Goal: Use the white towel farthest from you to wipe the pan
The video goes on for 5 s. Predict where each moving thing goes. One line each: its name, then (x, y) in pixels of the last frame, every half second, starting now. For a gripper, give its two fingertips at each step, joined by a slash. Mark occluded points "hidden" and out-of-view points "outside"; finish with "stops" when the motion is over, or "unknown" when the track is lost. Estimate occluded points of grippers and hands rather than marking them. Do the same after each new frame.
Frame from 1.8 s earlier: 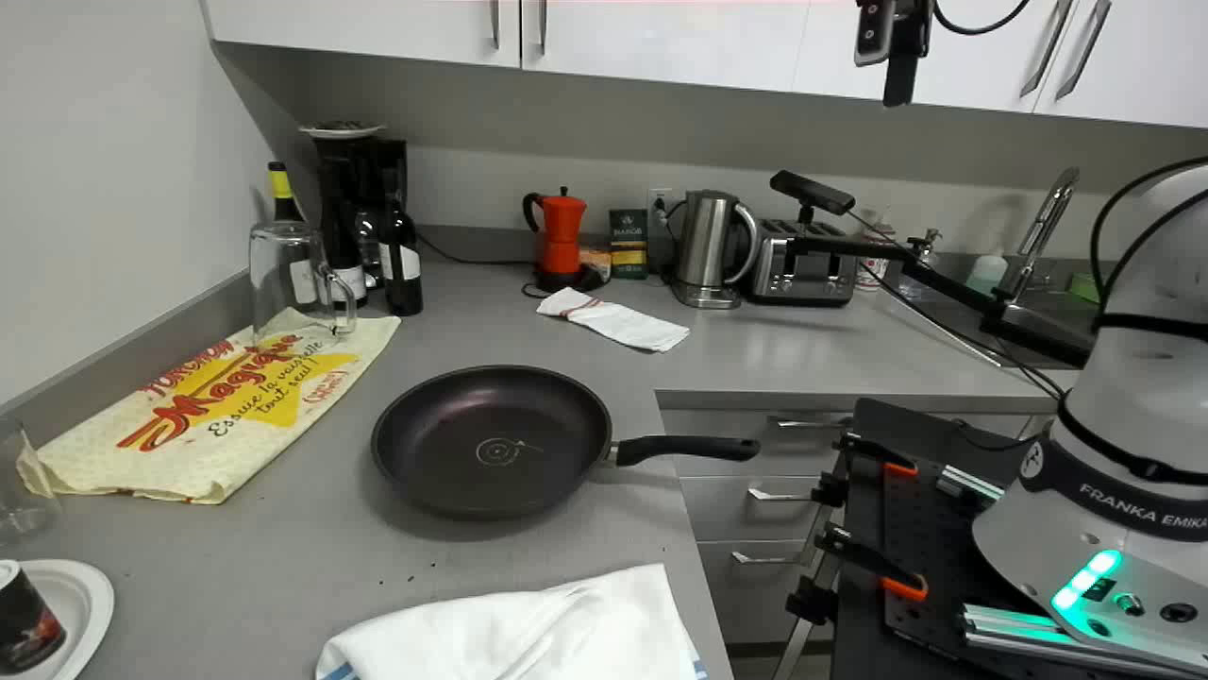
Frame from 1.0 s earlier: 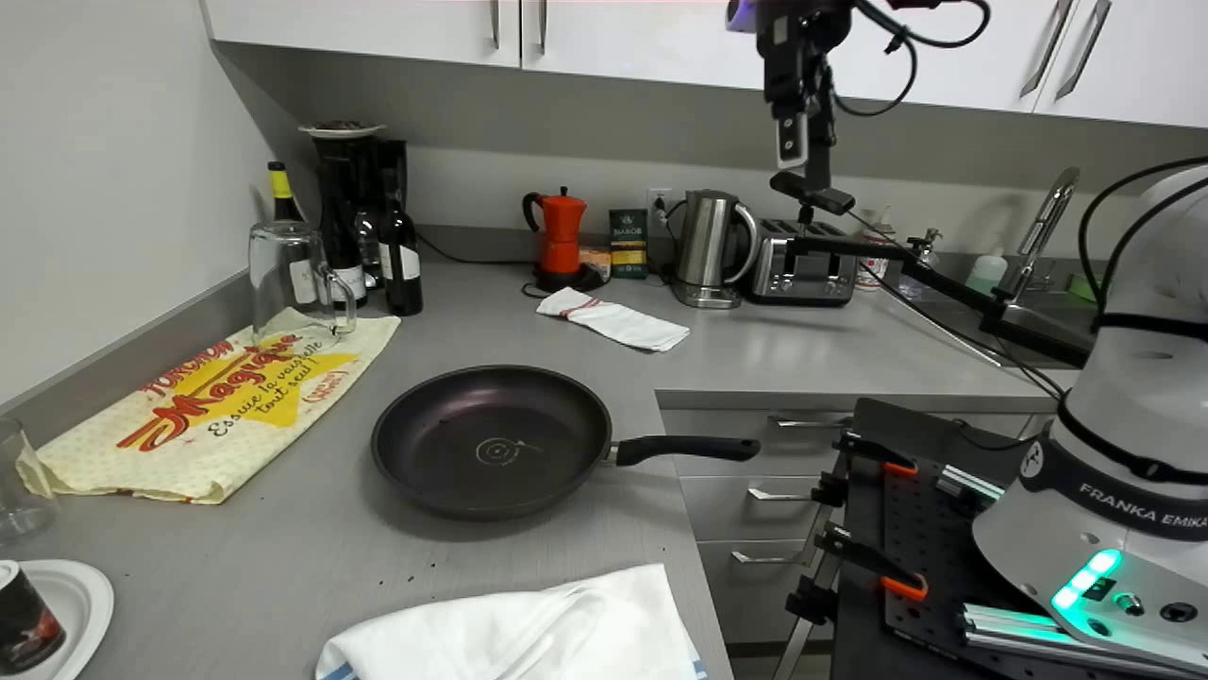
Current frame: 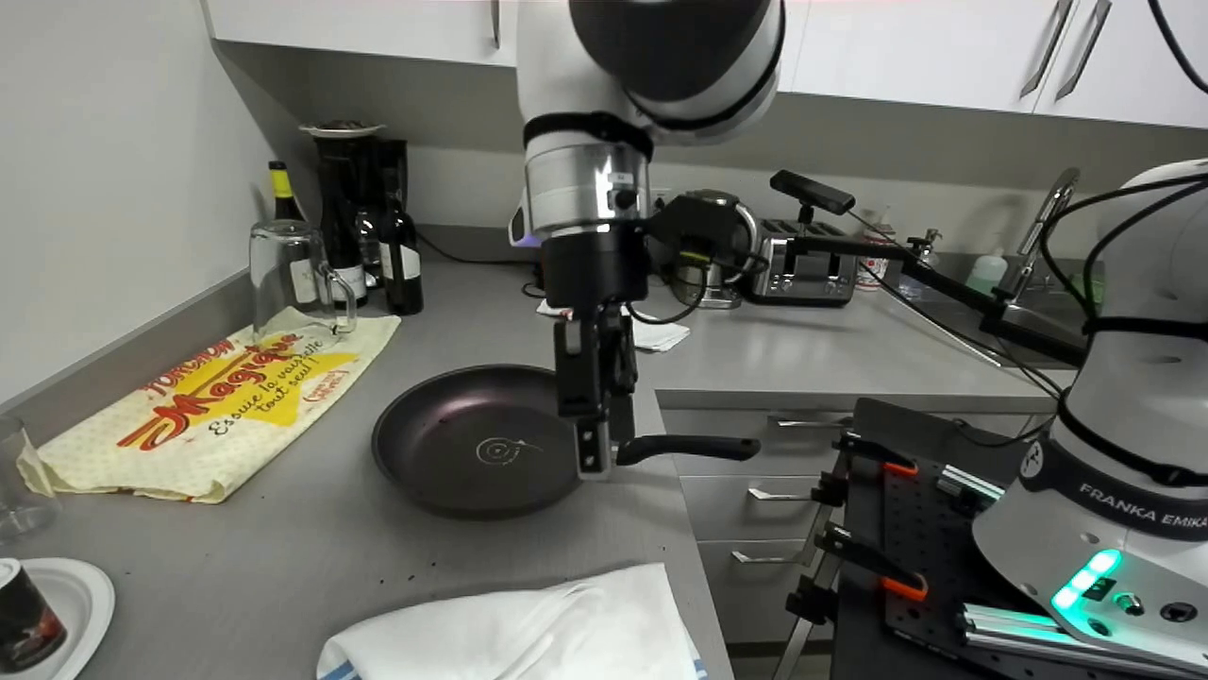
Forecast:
white towel with blue stripes: (472, 648) (472, 648) (472, 648) (472, 648) (472, 650) (468, 648) (448, 594) (417, 497) (451, 479) (489, 466) (516, 459)
gripper: (625, 437)/(601, 472) (539, 510)/(506, 563) (507, 545)/(483, 610) (472, 589)/(444, 664) (478, 617)/outside (476, 635)/outside (451, 634)/(445, 649) (421, 490)/(414, 499) (467, 382)/(459, 386) (512, 415)/(505, 419) (511, 451)/(505, 455)

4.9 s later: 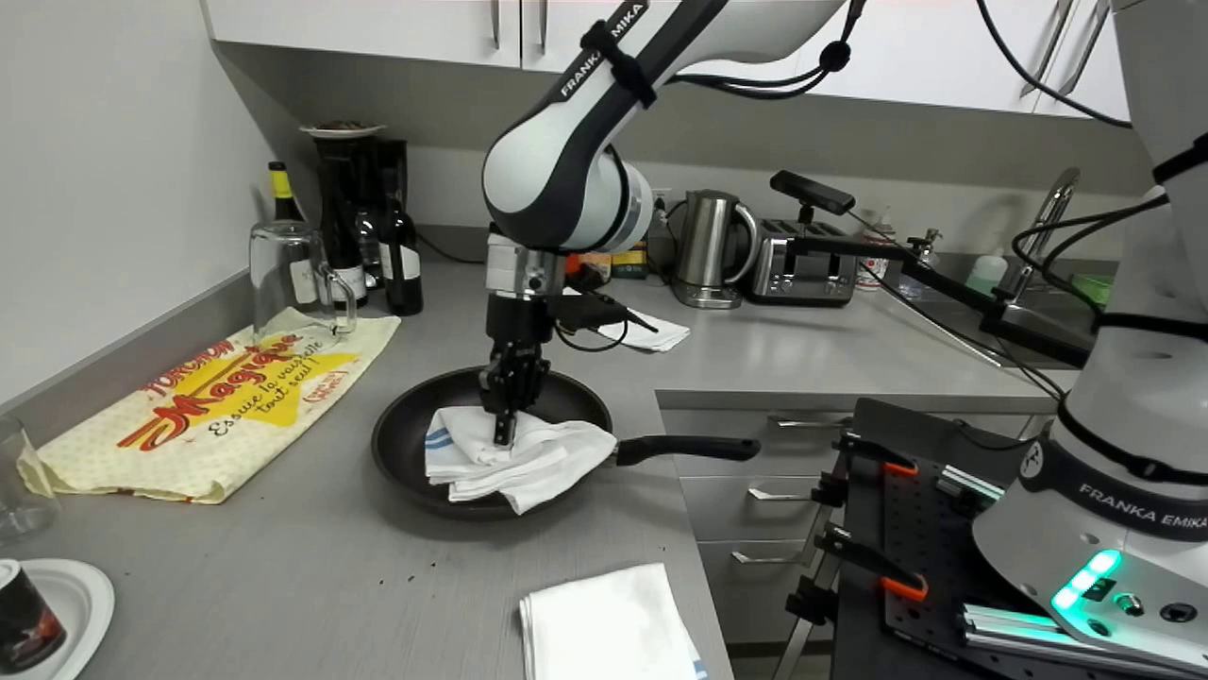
white towel with blue stripes: (517, 457) (512, 465) (509, 470) (520, 453) (527, 430) (519, 395) (507, 376) (487, 356) (480, 480) (474, 603) (481, 656)
gripper: (513, 442)/(506, 446) (505, 464)/(498, 469) (513, 478)/(507, 483) (529, 465)/(525, 472) (532, 424)/(529, 432) (525, 391)/(523, 399) (513, 363)/(511, 372) (487, 330)/(484, 339) (448, 381)/(441, 392) (446, 593)/(433, 612) (469, 641)/(458, 656)

